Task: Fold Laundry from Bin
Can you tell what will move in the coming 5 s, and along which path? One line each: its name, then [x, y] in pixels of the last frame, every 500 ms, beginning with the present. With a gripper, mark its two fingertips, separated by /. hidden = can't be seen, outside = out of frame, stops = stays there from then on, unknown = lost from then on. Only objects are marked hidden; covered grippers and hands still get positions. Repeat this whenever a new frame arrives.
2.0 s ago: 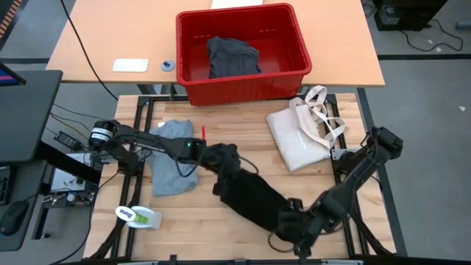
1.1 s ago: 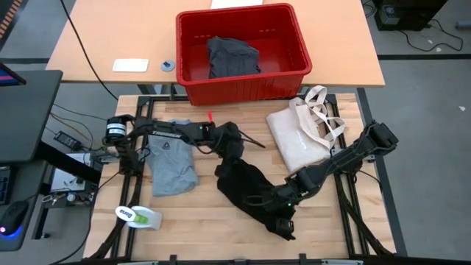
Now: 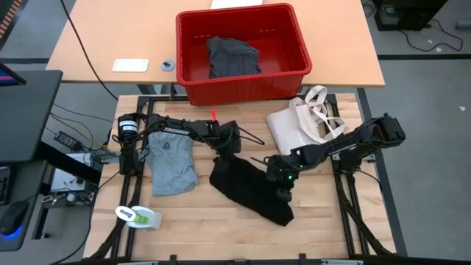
robot's left gripper: [233, 159]/[233, 160] [234, 156]/[233, 159] [239, 154]/[236, 164] [239, 169]/[236, 179] [233, 174]/[230, 184] [237, 166]/[235, 175] [228, 132]/[228, 142] [238, 156]/[236, 165] [233, 181]/[228, 196] [227, 177]/[222, 194] [221, 178]/[214, 193]
robot's right gripper: [276, 200]/[276, 200] [277, 193]/[278, 190] [282, 194]/[284, 187] [282, 173]/[286, 167] [254, 191]/[256, 182] [256, 194]/[259, 186] [257, 197]/[260, 189] [257, 195]/[259, 187] [253, 190]/[256, 183] stops

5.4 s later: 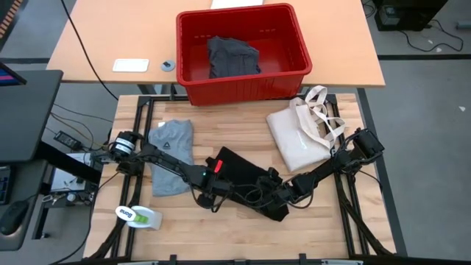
black garment: [246, 183] [245, 183] [243, 184] [241, 185] [240, 186] [239, 187] [238, 191] [231, 193] [244, 180] [259, 163] [264, 159]
robot's left gripper: [219, 176]/[214, 189] [212, 178]/[212, 180] [216, 177]/[216, 179] [217, 179]/[217, 181] [216, 186]/[216, 188] [217, 194]/[217, 196] [215, 198]/[215, 210] [221, 204]/[222, 218] [211, 195]/[213, 205] [202, 194]/[205, 203] [213, 184]/[215, 194]
robot's right gripper: [250, 191]/[253, 184] [247, 191]/[250, 183] [237, 202]/[238, 193] [230, 203]/[236, 186] [244, 195]/[250, 183] [246, 184]/[251, 178] [250, 188]/[250, 186] [246, 182]/[247, 180] [247, 168]/[248, 166] [264, 162]/[266, 161] [286, 130]/[287, 129]

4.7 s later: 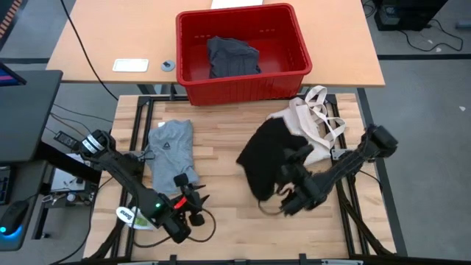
black garment: [269, 155] [260, 161] [250, 168] [237, 179] [240, 176] [242, 168] [241, 175] [247, 168] [246, 158] [242, 158] [239, 159]
robot's left gripper: [205, 187]/[208, 196] [215, 183]/[218, 192] [217, 188]/[220, 198] [219, 202]/[220, 212] [219, 193]/[220, 203] [234, 201]/[235, 211] [246, 186]/[247, 196] [237, 222]/[234, 232] [223, 205]/[221, 217] [224, 185]/[224, 196] [221, 183]/[221, 194]
robot's right gripper: [275, 148]/[276, 146] [278, 134]/[278, 133] [246, 162]/[246, 160] [227, 173]/[228, 170] [240, 170]/[241, 168] [245, 159]/[247, 157] [241, 169]/[243, 166] [251, 165]/[253, 162] [243, 150]/[244, 147] [241, 120]/[241, 117] [236, 140]/[235, 138]

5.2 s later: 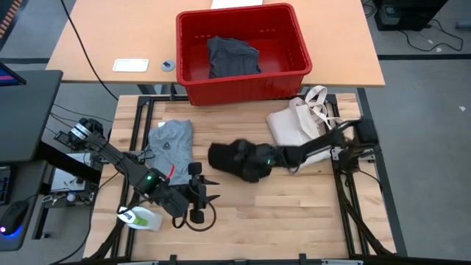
black garment: [238, 160] [243, 176] [254, 185] [259, 194] [264, 197] [267, 197] [260, 195] [239, 190] [223, 186] stops
robot's left gripper: [219, 184]/[220, 195] [216, 182]/[217, 192] [235, 176]/[235, 186] [242, 177]/[241, 186] [246, 191]/[244, 200] [246, 189]/[244, 197] [239, 185]/[237, 193] [238, 179]/[236, 188] [229, 175]/[229, 184] [226, 180]/[225, 190] [225, 176]/[225, 186]
robot's right gripper: [229, 162]/[228, 160] [232, 176]/[233, 174] [242, 189]/[242, 182] [250, 200]/[250, 184] [255, 199]/[255, 184] [279, 203]/[278, 187] [294, 206]/[297, 191] [257, 198]/[260, 185] [257, 190]/[260, 177] [241, 179]/[241, 167] [237, 181]/[236, 171]

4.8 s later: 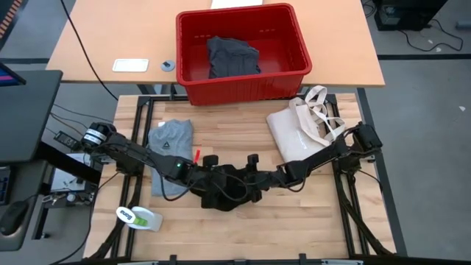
black garment: [224, 188] [225, 186] [235, 179] [247, 178] [253, 181] [258, 183] [257, 183] [244, 195] [240, 201] stops
robot's left gripper: [224, 178]/[224, 187] [224, 176]/[224, 185] [230, 178]/[228, 188] [232, 177]/[231, 187] [237, 183]/[235, 192] [242, 187]/[240, 196] [239, 198]/[237, 207] [235, 209]/[233, 219] [226, 211]/[226, 220] [221, 192]/[223, 201] [221, 190]/[221, 198]
robot's right gripper: [238, 182]/[237, 171] [235, 173]/[235, 171] [242, 164]/[242, 164] [257, 169]/[257, 169] [272, 187]/[272, 187] [279, 201]/[279, 192] [281, 194]/[286, 183] [265, 219]/[265, 206] [260, 199]/[262, 187] [258, 202]/[259, 190] [257, 202]/[259, 190]

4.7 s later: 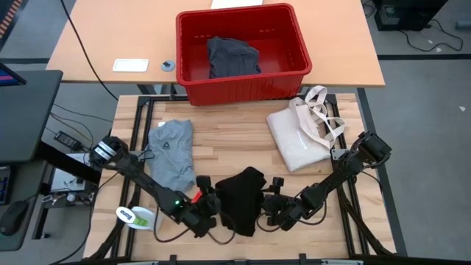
black garment: [240, 201] [240, 203] [240, 204] [239, 208] [235, 220] [235, 221] [235, 222] [235, 222] [234, 223] [230, 231] [228, 235]
robot's left gripper: [222, 189]/[223, 198] [223, 188]/[223, 197] [230, 179]/[227, 191] [237, 193]/[237, 195] [233, 213]/[232, 215] [231, 213]/[228, 219] [228, 216]/[224, 231] [227, 211]/[224, 223] [227, 210]/[225, 221] [229, 215]/[227, 227] [229, 215]/[227, 227]
robot's right gripper: [257, 202]/[259, 190] [257, 202]/[259, 190] [257, 202]/[259, 191] [255, 201]/[258, 189] [255, 199]/[257, 187] [255, 199]/[257, 187] [261, 201]/[264, 189] [270, 205]/[270, 194] [250, 211]/[248, 204] [250, 235]/[249, 234] [245, 244]/[242, 238]

